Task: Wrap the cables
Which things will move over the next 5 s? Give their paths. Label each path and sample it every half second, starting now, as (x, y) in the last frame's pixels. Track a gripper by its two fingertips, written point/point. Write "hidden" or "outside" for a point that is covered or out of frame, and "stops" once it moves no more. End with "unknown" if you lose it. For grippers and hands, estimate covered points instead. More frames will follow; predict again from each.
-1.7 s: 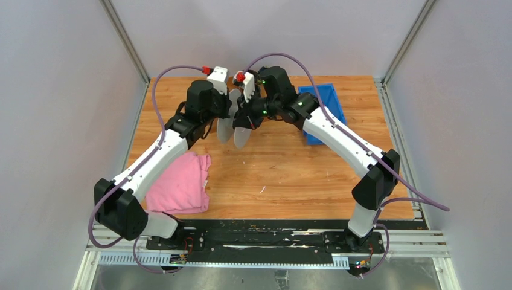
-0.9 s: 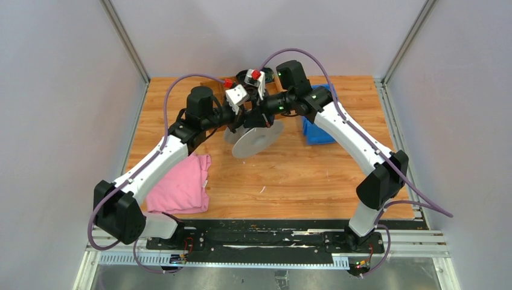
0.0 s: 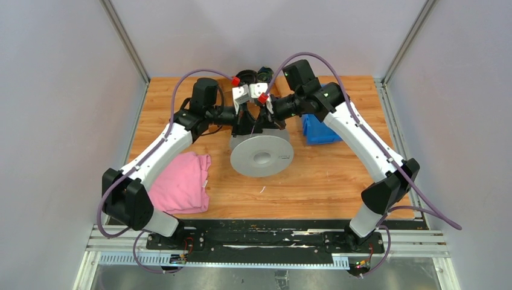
grey cable spool: (262, 149) (260, 152) (258, 155) (255, 156) (253, 152) (253, 146) (252, 139) (255, 134) (260, 133) (258, 130) (259, 136)
robot's left gripper: (263, 130)/(263, 130) (265, 129)/(265, 129) (261, 135)/(261, 135) (259, 135)/(259, 135) (259, 132)/(259, 132) (255, 126)/(255, 126) (250, 118)/(250, 118) (250, 120)/(250, 120) (250, 114)/(250, 114) (244, 115)/(244, 115) (243, 131)/(243, 131)
robot's right gripper: (254, 128)/(254, 127) (258, 135)/(257, 135) (261, 141)/(261, 141) (262, 142)/(262, 140) (266, 138)/(264, 133) (277, 135)/(276, 125) (291, 130)/(293, 119) (290, 143)/(297, 135) (284, 152)/(290, 146) (285, 154)/(285, 154) (282, 155)/(282, 155)

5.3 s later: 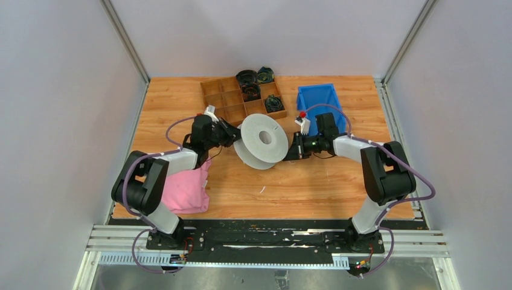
grey cable spool: (261, 141) (263, 146) (263, 149) (266, 146) (269, 142) stops
robot's left gripper: (247, 133)/(247, 133) (249, 139)/(250, 138) (249, 146)/(253, 142) (239, 147)/(246, 142) (234, 147)/(242, 143) (244, 133)/(252, 130) (249, 130)/(254, 128) (254, 136)/(255, 136) (250, 144)/(254, 143) (244, 117)/(259, 119) (252, 123)/(263, 126)

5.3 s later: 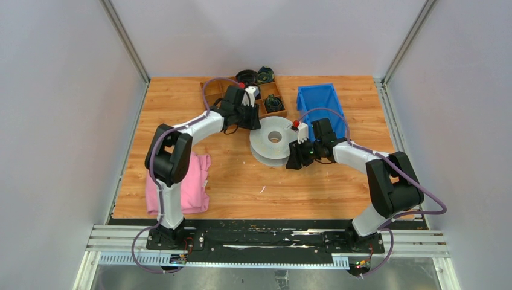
grey cable spool: (274, 141) (276, 144) (279, 147) (282, 147) (284, 145) (286, 144) (286, 143) (286, 143) (285, 145) (276, 148) (266, 152)
robot's left gripper: (255, 126)/(261, 127) (254, 135)/(257, 136) (256, 141)/(258, 141) (259, 142)/(262, 143) (267, 154)/(269, 156) (269, 151)/(276, 157) (268, 113)/(283, 127) (272, 122)/(286, 137) (272, 125)/(283, 136) (251, 136)/(266, 143) (245, 140)/(261, 145)
robot's right gripper: (286, 167)/(292, 163) (288, 167)/(296, 163) (290, 171)/(298, 165) (292, 176)/(300, 170) (298, 169)/(300, 168) (298, 169)/(300, 168) (298, 169)/(300, 169) (298, 169)/(299, 169) (298, 169)/(299, 168) (293, 167)/(294, 167) (289, 169)/(292, 168)

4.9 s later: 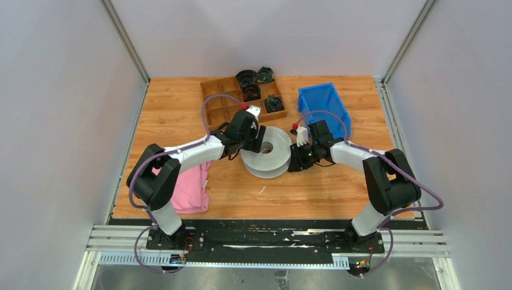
robot's right gripper: (289, 170)/(292, 168) (290, 169)/(296, 166) (294, 165)/(302, 160) (299, 162)/(300, 161) (295, 166)/(295, 166) (287, 164)/(287, 164) (285, 158)/(285, 158) (282, 155)/(282, 156) (282, 155)/(282, 155) (285, 155)/(285, 155) (294, 148)/(295, 148)

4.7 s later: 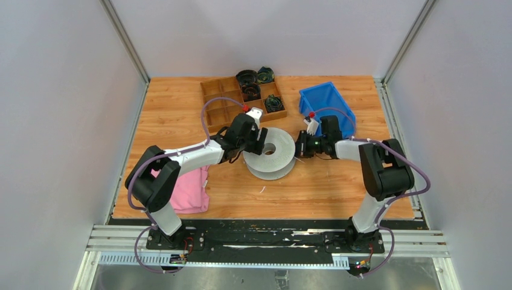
robot's left gripper: (248, 140)/(264, 146) (248, 140)/(264, 146) (249, 139)/(266, 146) (240, 128)/(258, 136) (233, 122)/(250, 133) (233, 124)/(249, 135) (231, 123)/(248, 133) (231, 121)/(248, 129) (233, 127)/(249, 134) (237, 135)/(251, 141) (241, 138)/(252, 143)
robot's right gripper: (286, 155)/(287, 155) (299, 146)/(302, 145) (302, 140)/(311, 134) (295, 127)/(301, 120) (295, 134)/(297, 123) (288, 135)/(288, 129) (295, 140)/(295, 139) (300, 152)/(300, 151) (294, 164)/(294, 164) (287, 165)/(287, 165) (282, 160)/(282, 160)

